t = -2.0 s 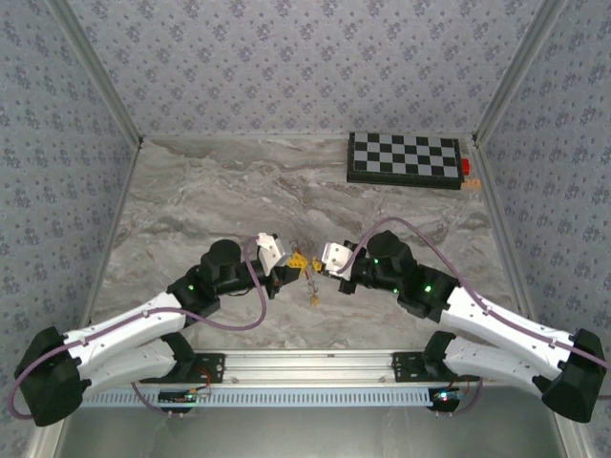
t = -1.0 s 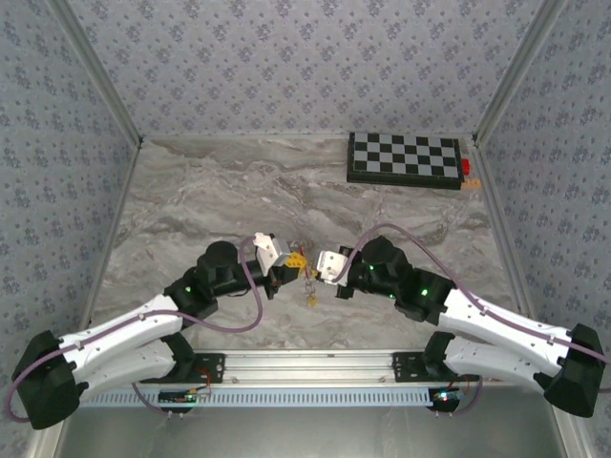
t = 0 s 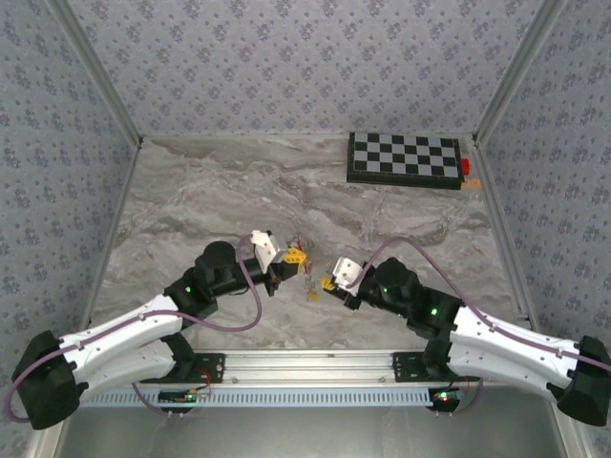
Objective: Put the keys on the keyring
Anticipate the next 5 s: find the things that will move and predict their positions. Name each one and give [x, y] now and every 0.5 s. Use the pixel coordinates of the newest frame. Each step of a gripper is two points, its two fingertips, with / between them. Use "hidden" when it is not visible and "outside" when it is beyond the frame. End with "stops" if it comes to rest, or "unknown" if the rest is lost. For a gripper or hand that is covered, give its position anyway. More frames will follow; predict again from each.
metal keyring with red sleeve: [304, 257] [301, 249] [306, 251] [311, 238] [309, 239] [309, 239] [309, 239] [313, 237] [317, 238] [319, 244] [318, 247]
key with yellow tag: [312, 294] [309, 286] [311, 290] [303, 277] [310, 272] [312, 277] [310, 280] [303, 275] [314, 278] [310, 280] [306, 282]
robot's left gripper: [305, 255]/[305, 255] [302, 244]/[302, 244] [306, 235]/[306, 235] [307, 233]/[308, 233] [307, 233]/[307, 233] [307, 233]/[307, 233] [306, 233]/[307, 233] [302, 230]/[305, 235] [295, 229]/[300, 236] [304, 235]/[307, 243] [310, 237]/[312, 244]
robot's right gripper: [322, 278]/[326, 268] [331, 255]/[339, 246] [327, 237]/[333, 232] [315, 235]/[318, 229] [314, 233]/[318, 227] [313, 236]/[317, 229] [310, 237]/[311, 233] [313, 236]/[313, 236] [320, 236]/[320, 236] [319, 242]/[319, 242] [318, 246]/[318, 246]

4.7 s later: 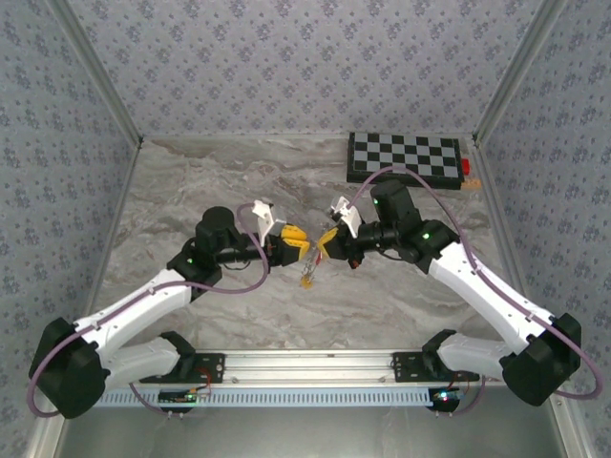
metal keyring with red sleeve: [319, 246] [317, 247] [315, 247] [316, 247] [315, 242] [313, 233] [317, 226] stops
key with yellow tag: [305, 281] [306, 282] [309, 285] [312, 286] [315, 282] [327, 271] [314, 262] [310, 260] [305, 264] [311, 265] [314, 265]
robot's left gripper: [306, 236]/[309, 244] [311, 240]/[313, 246] [312, 241]/[314, 247] [313, 245]/[313, 245] [313, 241]/[313, 241] [312, 227]/[312, 227] [314, 218]/[314, 218] stops
robot's right gripper: [319, 246]/[319, 246] [318, 246]/[318, 246] [318, 247]/[318, 247] [318, 247]/[318, 247] [318, 247]/[322, 238] [333, 229]/[339, 222] [321, 232]/[328, 222] [318, 233]/[321, 227] [318, 234]/[319, 233] [331, 235]/[338, 226] [326, 218]/[330, 211]

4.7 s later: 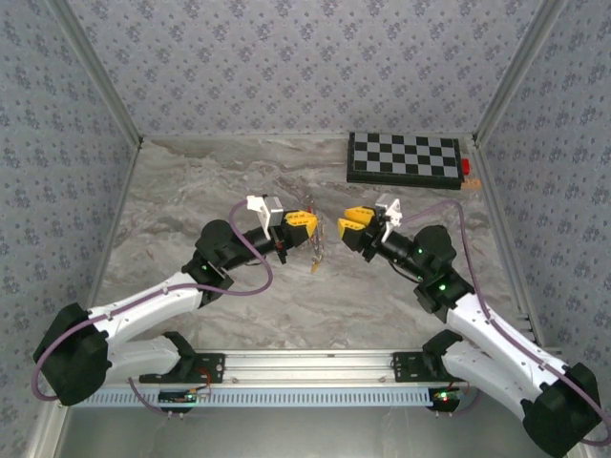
metal keyring with red sleeve: [314, 223] [315, 224] [316, 224] [317, 227] [317, 234] [318, 241] [318, 246] [317, 244] [316, 243] [316, 239] [315, 235]
key with yellow tag: [315, 265] [314, 265] [315, 266] [311, 268] [312, 275] [313, 281] [314, 286] [313, 283] [311, 281] [310, 277] [308, 274]
robot's left gripper: [315, 217]/[315, 217] [315, 218]/[315, 218] [315, 218]/[315, 218] [315, 218]/[316, 219] [306, 218]/[309, 223] [305, 228]/[308, 234] [308, 229]/[311, 236] [311, 230]/[313, 237] [313, 233]/[314, 237] [314, 235]/[314, 235] [315, 227]/[315, 227]
robot's right gripper: [338, 221]/[345, 214] [322, 217]/[324, 211] [320, 218]/[321, 214] [322, 219]/[322, 219] [328, 222]/[328, 222] [321, 229]/[321, 229] [317, 237]/[317, 237] [317, 237]/[317, 237] [316, 236]/[316, 236] [319, 238]/[321, 230] [328, 239]/[335, 228]

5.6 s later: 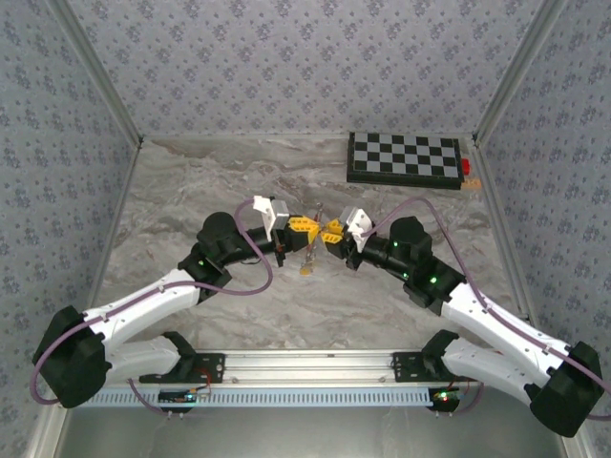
metal keyring with red sleeve: [315, 230] [317, 228] [318, 229] [318, 228] [317, 227] [317, 228] [322, 229] [322, 239] [318, 247] stops
key with yellow tag: [305, 269] [300, 260] [324, 265] [325, 269] [320, 268] [314, 269] [313, 270] [314, 276] [307, 287] [309, 286] [309, 281]
robot's left gripper: [318, 225]/[318, 225] [317, 224]/[317, 224] [315, 223]/[315, 223] [315, 221]/[315, 222] [315, 220]/[315, 220] [315, 219]/[315, 219] [307, 216]/[309, 220] [303, 228]/[306, 235] [305, 238]/[309, 249] [305, 238]/[309, 249] [308, 230]/[311, 239]
robot's right gripper: [321, 234]/[325, 228] [321, 235]/[321, 235] [317, 247]/[322, 238] [333, 228]/[339, 219] [319, 227]/[322, 219] [319, 223]/[319, 223] [325, 225]/[325, 225] [325, 233]/[325, 233] [318, 245]/[318, 245] stops

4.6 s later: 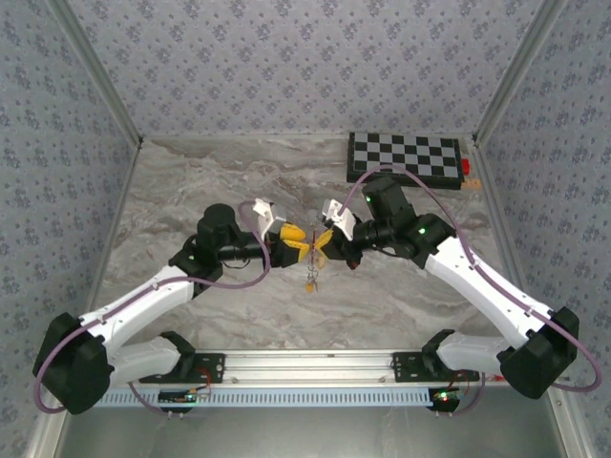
metal keyring with red sleeve: [314, 249] [315, 244] [314, 245] [313, 245] [313, 244] [314, 233] [317, 226] stops
key with yellow tag: [310, 285] [309, 280] [309, 282] [309, 284] [318, 283] [320, 272] [318, 268] [319, 268] [321, 269] [320, 268] [311, 269]
robot's left gripper: [305, 235]/[309, 246] [309, 231]/[312, 238] [311, 234]/[312, 239] [313, 236]/[314, 240] [314, 239]/[314, 239] [313, 227]/[313, 227] [316, 218]/[316, 218] stops
robot's right gripper: [317, 247]/[317, 247] [316, 243]/[316, 243] [316, 240]/[316, 240] [316, 240]/[316, 240] [317, 243]/[320, 235] [331, 241]/[338, 229] [324, 238]/[334, 224] [322, 235]/[332, 221] [325, 231]/[329, 226] [326, 230]/[326, 230] [322, 235]/[322, 234]

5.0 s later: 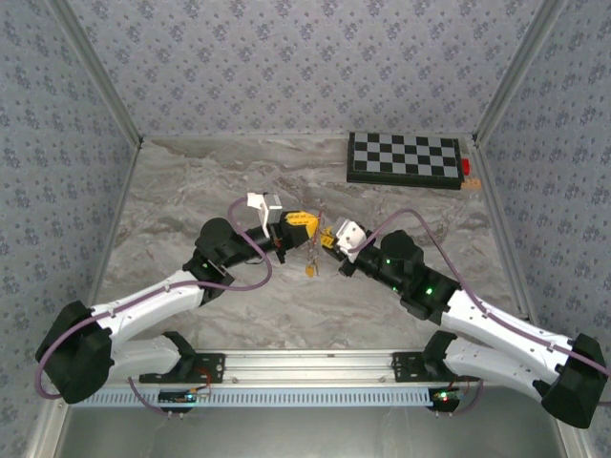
metal keyring with red sleeve: [317, 227] [316, 227] [314, 225] [313, 222] [317, 225] [320, 228] [321, 233] [313, 244] [311, 247] [313, 245] [315, 243]
key with yellow tag: [310, 269] [312, 270] [312, 268] [311, 265] [313, 266] [315, 267] [315, 272] [310, 285] [308, 287] [308, 285] [308, 282]
robot's left gripper: [316, 218]/[316, 218] [314, 218]/[314, 218] [313, 216]/[313, 216] [312, 213]/[312, 213] [311, 212]/[311, 212] [308, 212]/[310, 215] [299, 220]/[303, 226] [305, 229]/[308, 236] [306, 230]/[310, 238] [310, 234]/[313, 241] [312, 238]/[312, 238]
robot's right gripper: [321, 236]/[323, 233] [335, 236]/[344, 226] [330, 216]/[336, 208] [320, 217]/[323, 211] [317, 218]/[317, 218] [322, 223]/[322, 223] [324, 228]/[324, 228] [318, 238]/[318, 238] stops

